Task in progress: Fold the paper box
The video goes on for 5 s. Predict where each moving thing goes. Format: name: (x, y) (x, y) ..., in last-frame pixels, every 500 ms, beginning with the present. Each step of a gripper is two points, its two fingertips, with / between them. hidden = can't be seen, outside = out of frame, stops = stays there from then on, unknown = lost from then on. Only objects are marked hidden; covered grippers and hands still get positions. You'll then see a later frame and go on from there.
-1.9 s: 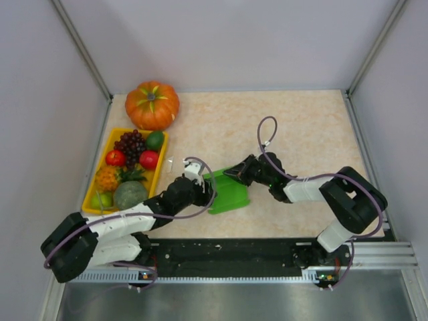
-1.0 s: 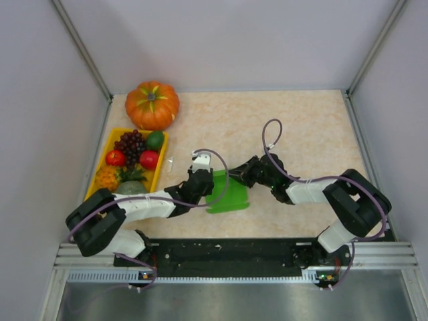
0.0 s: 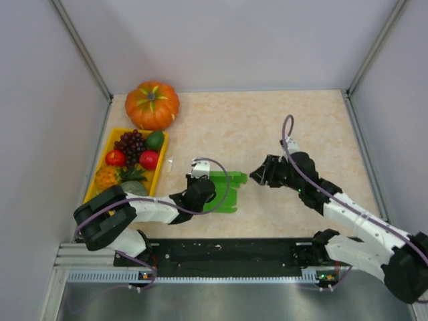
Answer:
robot's right gripper: (250, 175)/(259, 176) (233, 174)/(240, 173) (227, 175)/(234, 175) (224, 175)/(229, 176) (226, 175)/(226, 175) (227, 175)/(229, 177) (242, 188)/(246, 188) (236, 187)/(240, 188) (233, 182)/(234, 182) (228, 182)/(228, 182) (225, 185)/(228, 186)

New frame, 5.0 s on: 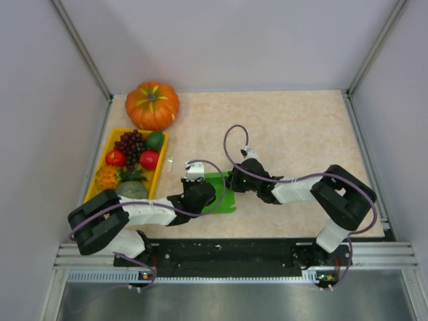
robot's right gripper: (224, 184)/(226, 184) (247, 189)/(256, 185) (238, 180)/(243, 174) (235, 181)/(236, 181) (234, 187)/(238, 185) (225, 193)/(230, 187) (229, 187)/(230, 187) (231, 177)/(233, 175) (231, 185)/(234, 182) (228, 187)/(232, 182) (225, 190)/(230, 185)

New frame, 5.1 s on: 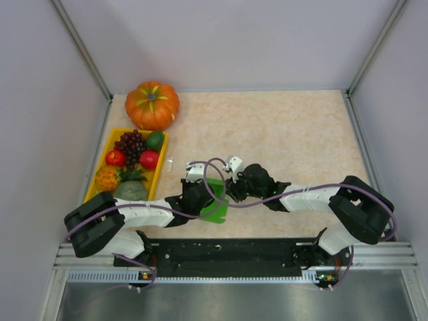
green paper box: (210, 198) (215, 197) (215, 199) (217, 199) (218, 199) (218, 199) (218, 196) (217, 193) (218, 193) (220, 198) (220, 199)
robot's left gripper: (195, 182)/(195, 182) (199, 182)/(199, 182) stops
robot's right gripper: (224, 192)/(229, 186) (224, 193)/(231, 186) (226, 200)/(235, 188) (252, 184)/(258, 181) (236, 195)/(240, 191) (229, 192)/(235, 186) (233, 181)/(233, 181) (232, 175)/(232, 175) (233, 173)/(234, 172) (239, 189)/(254, 182) (242, 188)/(250, 183)

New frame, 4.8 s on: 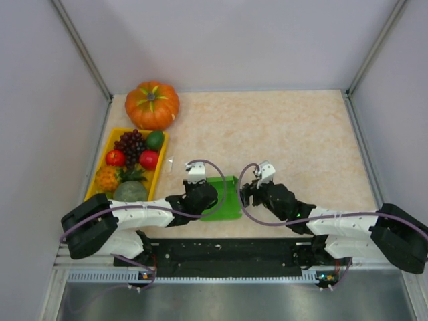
robot's right gripper: (237, 189)/(252, 181) (237, 193)/(243, 187) (232, 189)/(236, 185) (232, 198)/(240, 187) (248, 188)/(254, 184) (234, 192)/(237, 188) (230, 193)/(233, 189) (233, 182)/(234, 182) (232, 175)/(234, 175) (230, 173)/(231, 173) (230, 169)/(231, 169)

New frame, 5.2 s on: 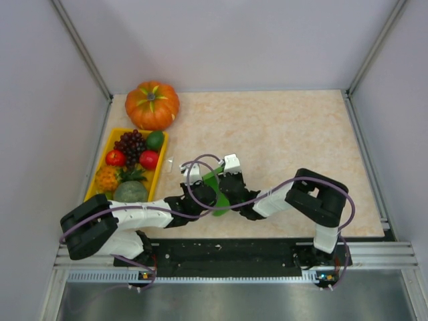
green paper box: (221, 191) (226, 192) (226, 194) (224, 191) (224, 192) (222, 195) stops
robot's right gripper: (230, 170)/(231, 169) (235, 173)/(238, 172) (234, 175)/(241, 173) (232, 172)/(233, 171) (230, 171)/(233, 170) (240, 183)/(254, 177) (238, 189)/(251, 181) (224, 183)/(233, 174) (225, 192)/(235, 179) (249, 184)/(256, 180) (232, 184)/(235, 180)

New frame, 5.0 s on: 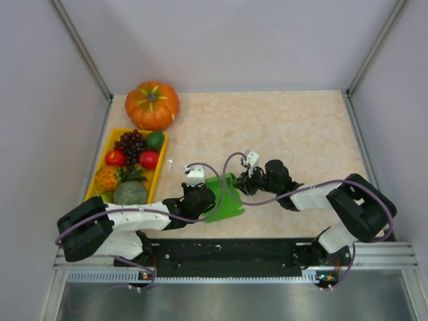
green paper box: (221, 198) (220, 196) (222, 194) (223, 191) (222, 190) (222, 190) (224, 189) (223, 190) (222, 191) (222, 195) (223, 199)
robot's right gripper: (233, 184)/(236, 180) (229, 183)/(230, 181) (229, 178)/(231, 176) (228, 172)/(229, 172) (226, 171)/(227, 170) (223, 166)/(224, 166) (221, 166)/(221, 166) (220, 167)/(221, 167) (220, 169)/(223, 168) (224, 180)/(239, 170) (237, 186)/(247, 177)

